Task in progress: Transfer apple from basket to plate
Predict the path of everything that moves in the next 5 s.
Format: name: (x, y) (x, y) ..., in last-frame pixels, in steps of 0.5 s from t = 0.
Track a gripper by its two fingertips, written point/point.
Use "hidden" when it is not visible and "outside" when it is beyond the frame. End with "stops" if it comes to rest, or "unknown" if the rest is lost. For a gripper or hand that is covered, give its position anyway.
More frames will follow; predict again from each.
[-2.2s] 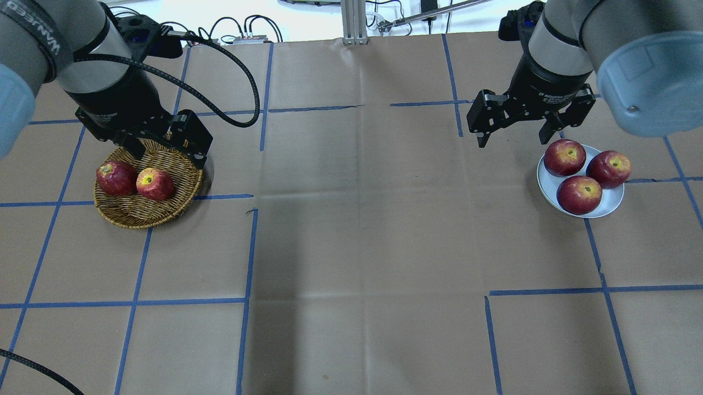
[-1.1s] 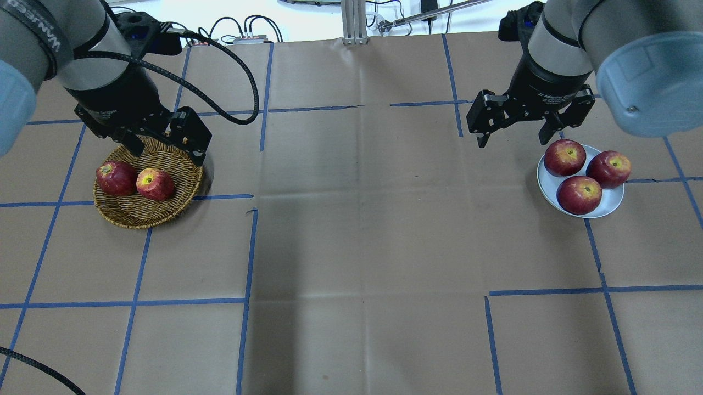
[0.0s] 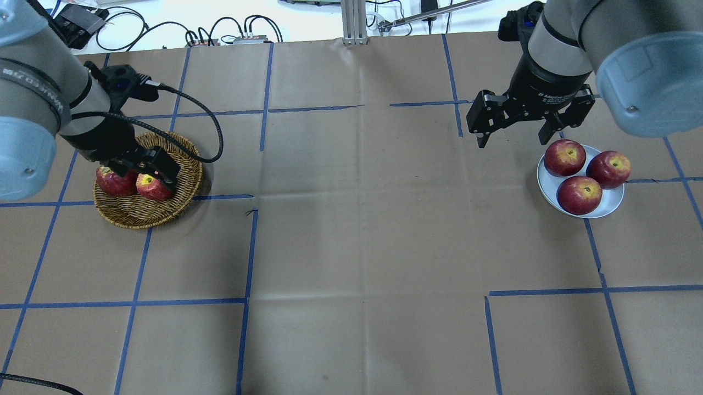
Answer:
red-yellow apple: (155, 184) (155, 184) (155, 184) (155, 184) (168, 165) (228, 149) (309, 153) (353, 168) (356, 173) stops
robot's left gripper: (125, 176)/(167, 188) (129, 175)/(165, 185) (131, 170)/(164, 178) (141, 176)/(172, 183) (153, 162)/(172, 168) (219, 136)/(240, 142) (317, 150)/(338, 155) (346, 164)/(367, 169) (346, 169)/(369, 173) (323, 135)/(363, 140) (229, 95)/(281, 100)

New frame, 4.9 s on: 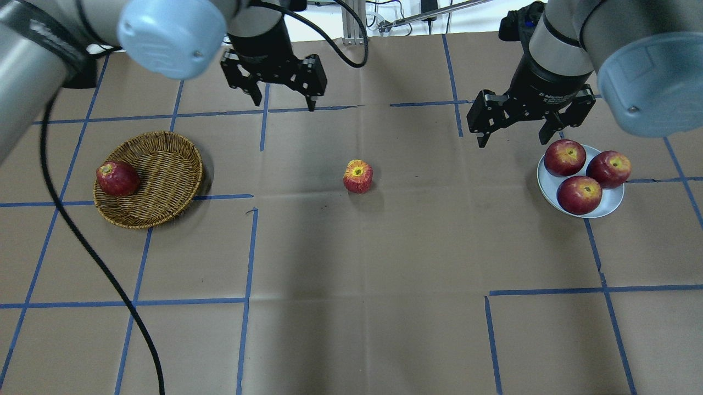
red-yellow apple: (358, 177) (358, 177) (358, 177) (358, 177) (358, 177) (358, 177) (358, 176) (359, 172) (375, 152) (443, 130) (530, 130)
robot's left gripper: (264, 103)/(312, 108) (173, 93)/(229, 101) (166, 114)/(222, 125) (152, 127)/(207, 136) stops
robot's right gripper: (483, 142)/(539, 139) (466, 136)/(522, 135) (383, 149)/(434, 146) (338, 168)/(382, 164) (340, 177)/(379, 172) (341, 179)/(378, 173) (342, 182)/(378, 176) (348, 177)/(370, 174) (353, 155)/(377, 152) (426, 132)/(453, 129) (528, 133)/(554, 130)

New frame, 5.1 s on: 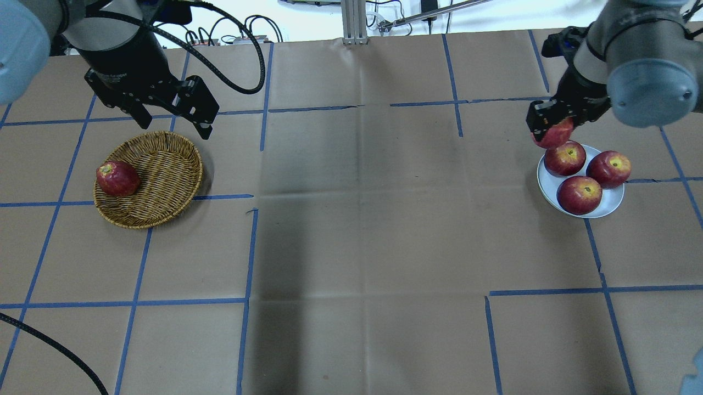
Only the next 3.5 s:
red-yellow apple: (554, 132) (606, 146) (608, 156) (603, 160) stops
robot's right gripper: (551, 137)/(577, 133) (594, 152)/(619, 146) (593, 162)/(619, 155) (590, 164)/(626, 154) (591, 144)/(634, 131) (532, 133)/(581, 123) (484, 149)/(537, 143) (486, 147)/(542, 141)

